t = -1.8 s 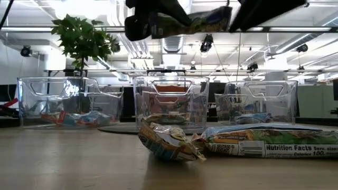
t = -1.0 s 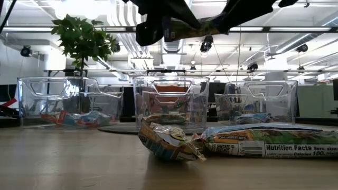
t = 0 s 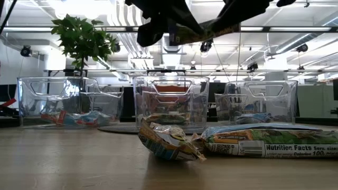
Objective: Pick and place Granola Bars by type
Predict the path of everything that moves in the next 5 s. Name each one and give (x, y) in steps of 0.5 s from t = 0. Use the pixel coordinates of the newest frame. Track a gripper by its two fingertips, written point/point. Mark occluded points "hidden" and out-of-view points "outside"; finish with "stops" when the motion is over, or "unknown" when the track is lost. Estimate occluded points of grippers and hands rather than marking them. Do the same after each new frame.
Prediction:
dark purple granola bar: (204, 32) (230, 70) (256, 109) (255, 113) (255, 116) stops
yellow and blue granola bar: (170, 141) (170, 141) (170, 141) (170, 141) (170, 141) (168, 140) (145, 139) (113, 139) (113, 141) (118, 139) (132, 126)
robot's left gripper: (198, 28)/(199, 27) (174, 21)/(180, 12) (168, 12)/(175, 1) (145, 32)/(152, 22) (150, 81)/(165, 69) (165, 113)/(186, 106) (126, 143)/(148, 140) (116, 117)/(137, 114) (117, 120)/(152, 113) (103, 149)/(141, 142) (157, 83)/(161, 81)
robot's right gripper: (216, 29)/(214, 29) (225, 46)/(225, 46) (256, 86)/(258, 85) (247, 50)/(245, 57) (270, 65)/(269, 69) (269, 66)/(268, 69) (274, 72)/(271, 74) (275, 77)/(272, 78) (273, 76)/(269, 78) (272, 77)/(269, 78) (269, 74)/(267, 75)

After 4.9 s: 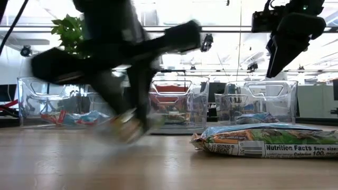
yellow and blue granola bar: (128, 127) (148, 123) (168, 119) (187, 116) stops
blue granola bar with orange ends: hidden hidden hidden hidden hidden hidden (231, 45) (202, 72) (154, 118) stops
green granola bar: (274, 144) (274, 144) (274, 144) (274, 144) (274, 144) (268, 143) (262, 142) stops
robot's left gripper: (140, 118)/(147, 117) (169, 57)/(172, 56) (164, 53)/(174, 48) (148, 4)/outside (108, 20)/(119, 5) (100, 13)/outside (100, 14)/outside (103, 14)/outside (103, 14)/outside (116, 20)/(127, 7) (109, 22)/(120, 7)
robot's right gripper: (271, 76)/(268, 77) (265, 68)/(264, 71) (273, 65)/(267, 68) outside/(323, 83) outside/(332, 119) outside outside (180, 62)/(183, 65) (177, 41)/(182, 52) (290, 49)/(270, 64) (289, 111)/(270, 115)

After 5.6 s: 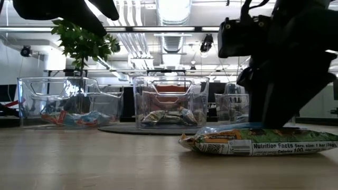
light blue and red granola bar: (251, 131) (216, 95) (129, 33) (79, 71) (59, 119) stops
robot's left gripper: (108, 21)/(118, 6) outside outside outside outside outside outside (175, 8)/outside (231, 81)/(240, 75) (229, 113)/(242, 113) (225, 143)/(238, 146)
robot's right gripper: (265, 133)/(254, 131) (251, 119)/(250, 119) (133, 27)/(135, 30) (79, 45)/(83, 51) (105, 53)/(114, 61) (204, 16)/(200, 30) (337, 34)/outside outside outside (327, 57)/(323, 65) (328, 58)/(322, 65)

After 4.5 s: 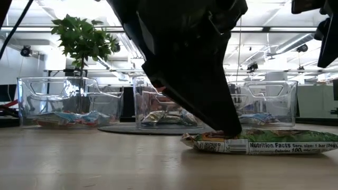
green granola bar: (261, 142) (260, 141) (243, 100) (172, 62) (174, 110) (173, 113) (172, 115) stops
robot's left gripper: (229, 114)/(242, 113) (225, 142)/(238, 145) (236, 89)/(243, 84) (175, 57)/(178, 54) (177, 75)/(184, 68) outside outside outside outside (86, 3)/outside (86, 3)/outside
robot's right gripper: (327, 57)/(322, 65) (328, 58)/(322, 65) (295, 49)/(298, 57) (279, 44)/(285, 51) (278, 44)/(284, 51) outside/(256, 3) outside outside/(258, 3) outside/(279, 12) (284, 16)/(277, 31) (274, 56)/(271, 70)

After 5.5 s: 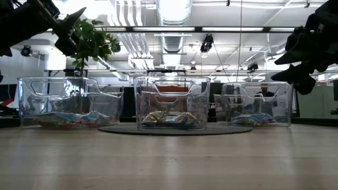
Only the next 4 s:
robot's left gripper: (87, 6)/outside (79, 14)/outside (78, 35)/(69, 17) (78, 37)/(70, 20) stops
robot's right gripper: (274, 66)/(272, 78) (269, 28)/(263, 44) stops

